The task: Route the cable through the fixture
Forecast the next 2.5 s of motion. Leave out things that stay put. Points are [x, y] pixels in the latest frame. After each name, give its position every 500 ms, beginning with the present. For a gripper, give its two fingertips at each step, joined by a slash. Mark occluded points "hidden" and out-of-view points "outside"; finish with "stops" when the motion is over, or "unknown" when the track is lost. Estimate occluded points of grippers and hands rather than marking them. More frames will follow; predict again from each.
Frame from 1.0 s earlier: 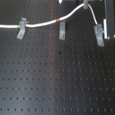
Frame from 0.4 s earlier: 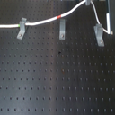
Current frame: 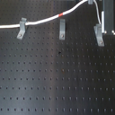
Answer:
white cable: [65, 13] [65, 14] [66, 15] [66, 16] [64, 18] [62, 21]
robot gripper: [90, 4]/[90, 1] [90, 4]/[90, 1] [89, 4]/[90, 1] [89, 3]/[90, 1] [88, 10]/[90, 8] [87, 18]/[89, 16]

